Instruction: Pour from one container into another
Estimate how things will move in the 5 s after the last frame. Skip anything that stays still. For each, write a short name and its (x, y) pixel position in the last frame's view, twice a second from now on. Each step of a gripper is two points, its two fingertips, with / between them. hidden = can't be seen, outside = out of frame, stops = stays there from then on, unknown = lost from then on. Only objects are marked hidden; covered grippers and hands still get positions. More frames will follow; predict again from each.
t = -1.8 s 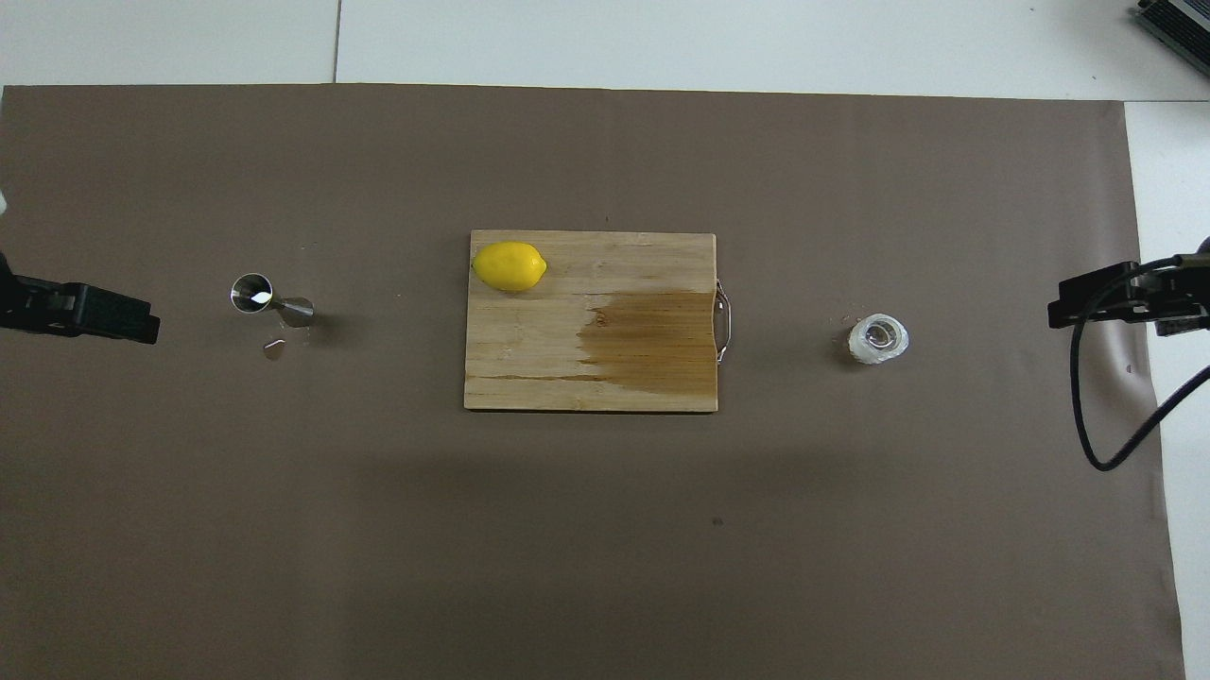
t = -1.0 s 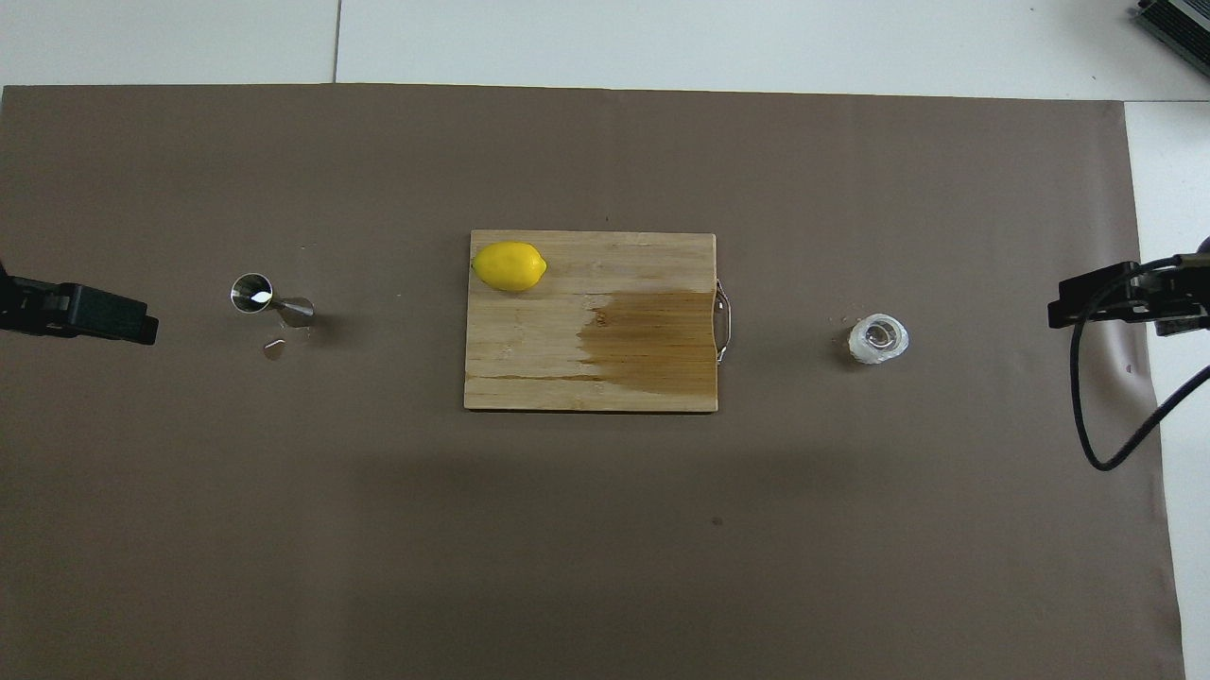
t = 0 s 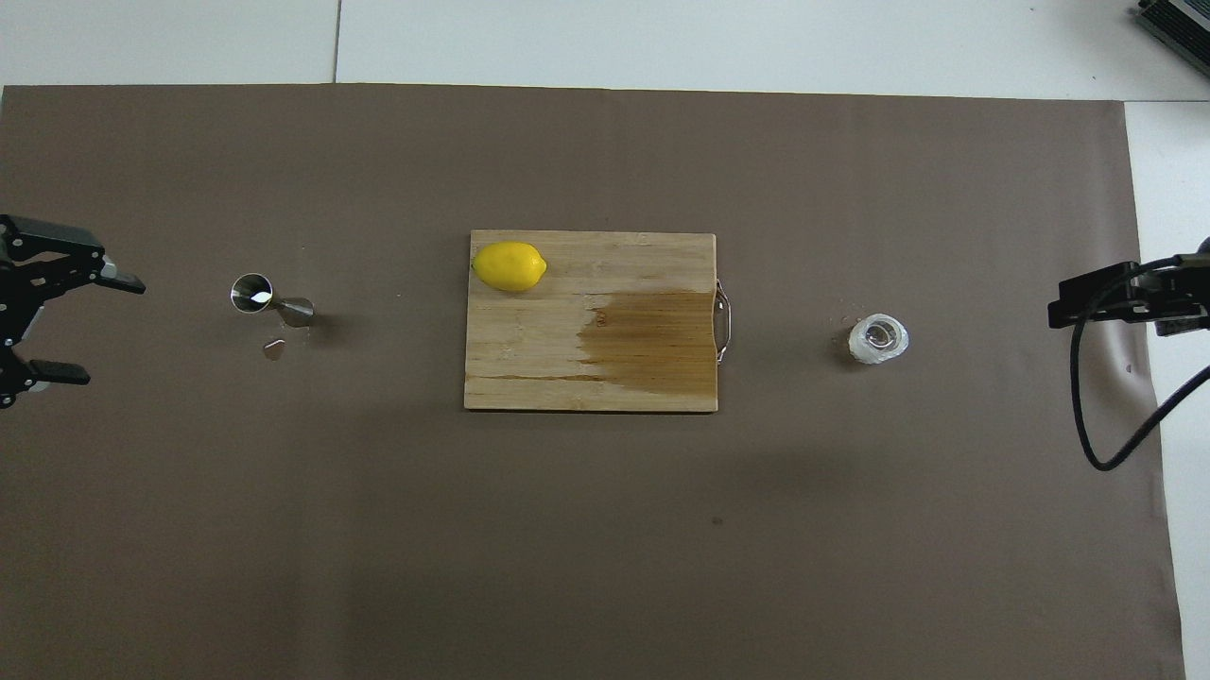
steel jigger: (270, 300) (270, 300) (270, 300) (270, 300) (270, 300) (270, 300) (270, 300) (270, 300) (270, 300) (270, 300) (300, 280)
robot's left gripper: (135, 291)/(85, 375) (102, 263)/(109, 359) (112, 266)/(155, 328) (154, 297)/(206, 328) (187, 295)/(240, 321) (197, 290)/(252, 317) (215, 288)/(272, 313) (227, 289)/(284, 314) (238, 289)/(279, 307) (244, 291)/(274, 303) (237, 281)/(268, 294)

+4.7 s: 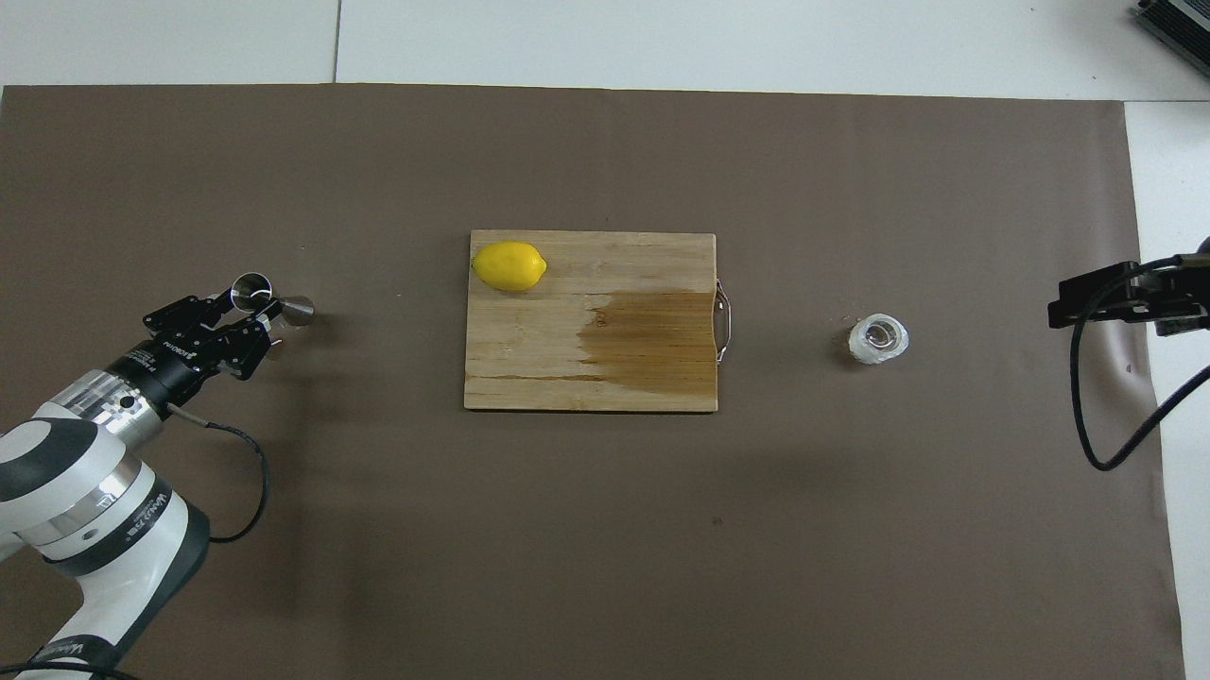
steel jigger: (270, 300) (322, 264) (374, 229) (495, 251) (587, 275) (637, 300) (658, 316) stops
robot's left gripper: (243, 290)/(274, 303) (236, 261)/(268, 276) (352, 215)/(384, 237) (494, 238)/(528, 261) (571, 262)/(606, 283) (622, 282)/(654, 303) (646, 305)/(676, 327) (649, 305)/(679, 328) (647, 305)/(678, 328) (624, 295)/(683, 337) (607, 260)/(673, 303)
robot's right gripper: (1161, 321)/(1058, 315) (1161, 321)/(1058, 315) (1161, 321)/(1058, 315) (1161, 321)/(1058, 315) (1161, 321)/(1058, 315) (1161, 321)/(1058, 315) (1161, 321)/(1058, 315) (1160, 321)/(1058, 315) (1157, 324)/(1055, 318) (1125, 338)/(1028, 342) (1099, 317)/(1027, 370)

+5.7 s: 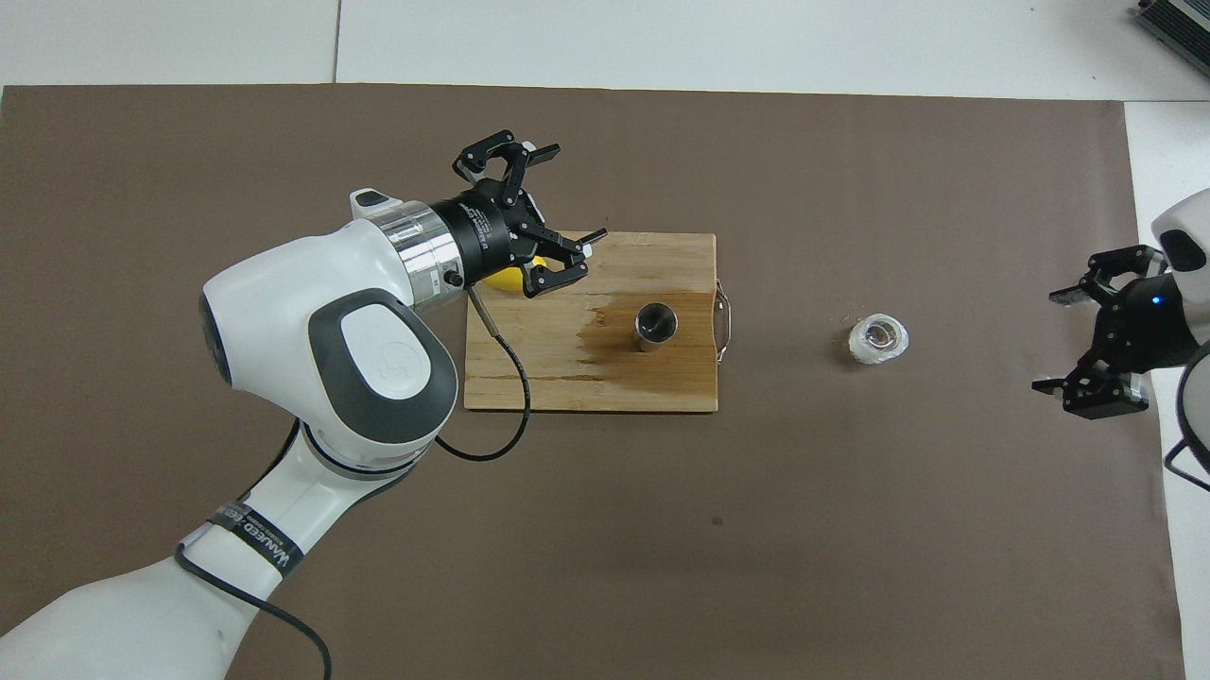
small clear glass cup: (877, 340) (877, 340) (877, 340) (877, 340) (876, 341) (860, 336) (813, 324) (753, 321) (707, 321) (696, 326) (691, 329)
robot's left gripper: (554, 151)/(600, 226) (546, 197)/(535, 277) (487, 259)/(434, 314) (381, 266)/(305, 291) (245, 259)/(159, 281) (140, 259)/(35, 287) (99, 280)/outside (162, 303)/(52, 310) (152, 305)/(43, 314) (149, 312)/(40, 322) (148, 316)/(39, 326)
robot's right gripper: (1061, 300)/(1045, 382) (977, 307)/(987, 380) (897, 312)/(908, 378) (870, 315)/(881, 378) (862, 318)/(871, 373) (852, 328)/(857, 363) (795, 308)/(796, 345) (746, 308)/(743, 346) (704, 313)/(698, 352) stops

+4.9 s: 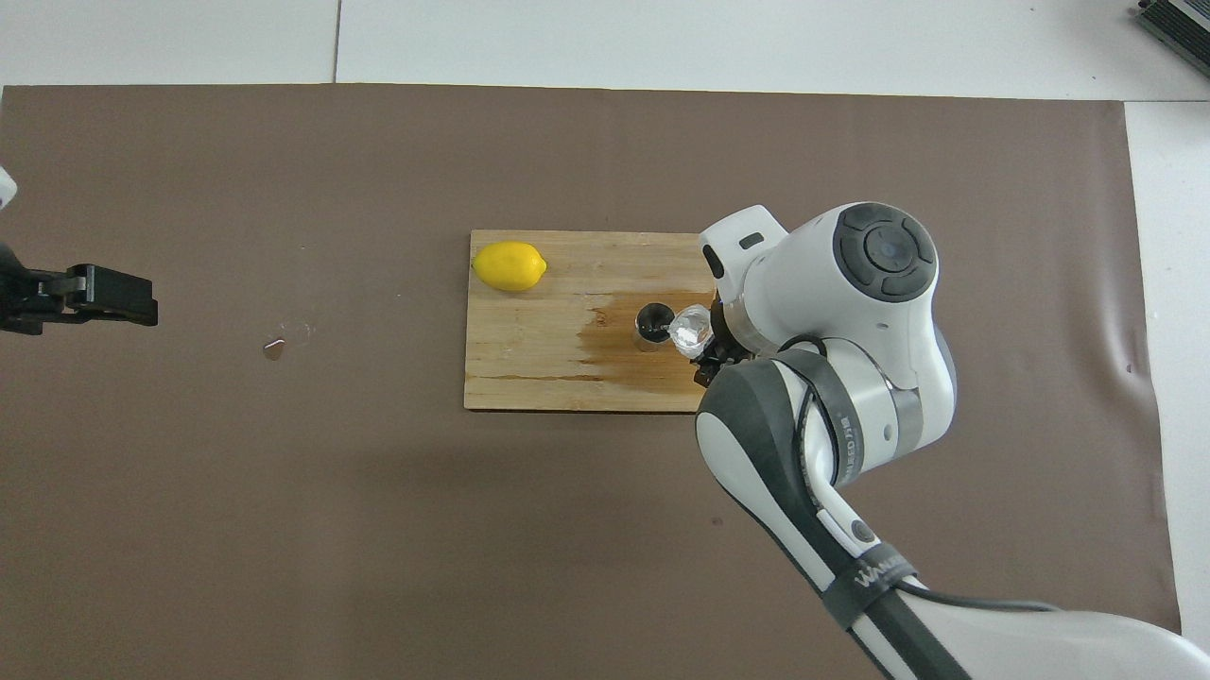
small clear glass cup: (692, 329) (690, 331) (688, 332) (691, 322) (696, 314) (747, 302) (827, 317) (858, 334) stops
robot's left gripper: (148, 316)/(39, 326) (148, 317)/(39, 327) (150, 318)/(41, 328) (152, 319)/(44, 328) (152, 319)/(44, 328) (156, 319)/(48, 328) (159, 319)/(51, 327) (180, 321)/(71, 326) (170, 328)/(61, 335) stops
robot's right gripper: (710, 320)/(700, 359) (714, 318)/(700, 357) (712, 321)/(698, 360) (708, 310)/(696, 349) (700, 305)/(692, 344) (741, 284)/(738, 325) (822, 301)/(823, 340) (841, 319)/(843, 354) (849, 295)/(851, 360) (881, 319)/(875, 387) (936, 349)/(899, 397)

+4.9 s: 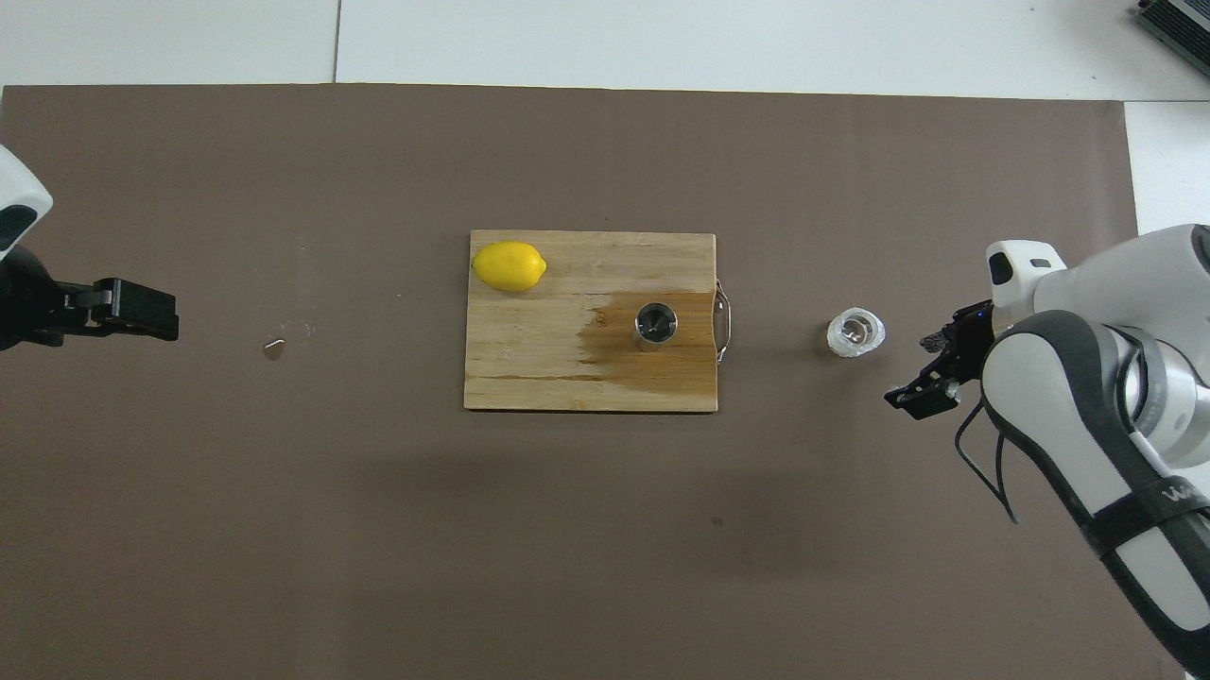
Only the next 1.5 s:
robot's right gripper: (925, 346)/(893, 397) (988, 376)/(922, 393) (1068, 357)/(981, 363) (1150, 326)/(1050, 331)

